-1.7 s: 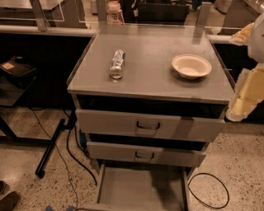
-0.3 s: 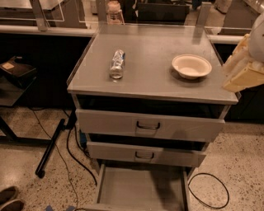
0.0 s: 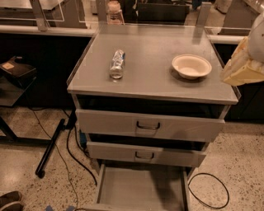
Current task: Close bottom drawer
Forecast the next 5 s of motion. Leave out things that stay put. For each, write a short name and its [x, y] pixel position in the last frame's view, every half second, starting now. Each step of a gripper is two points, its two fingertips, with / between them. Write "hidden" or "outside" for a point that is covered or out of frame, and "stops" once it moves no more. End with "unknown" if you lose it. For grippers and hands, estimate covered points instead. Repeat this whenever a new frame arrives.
robot gripper with yellow fingers: [223, 81]/[222, 76] [230, 89]/[228, 83] [234, 116]/[233, 110] [234, 135]/[232, 130] [229, 159]/[227, 155] [222, 185]/[221, 183] [215, 209]/[214, 209] outside outside outside outside

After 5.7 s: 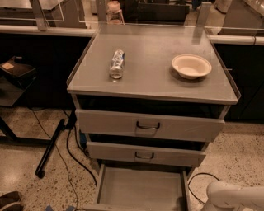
grey drawer with black handle: [141, 190] [141, 190] [141, 190] [141, 190] [141, 190] [141, 190] [141, 190] [141, 190] [141, 186] [141, 185] [142, 182]

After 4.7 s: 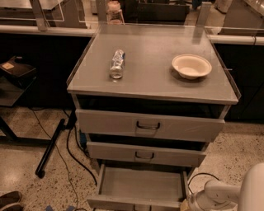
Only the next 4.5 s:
grey drawer with black handle: [141, 184] [142, 181] [142, 179] [142, 177] [142, 175] [142, 170] [143, 164] [143, 163] [143, 161] [143, 161]
robot gripper with yellow fingers: [179, 209]/[179, 209] [180, 209]/[180, 207] [181, 208]/[180, 204] [181, 206]/[181, 203] [180, 203]/[180, 199] [178, 197]/[178, 194] [177, 191]/[177, 188] [176, 185]/[176, 181] [175, 181]/[176, 178] [176, 181]/[177, 178]

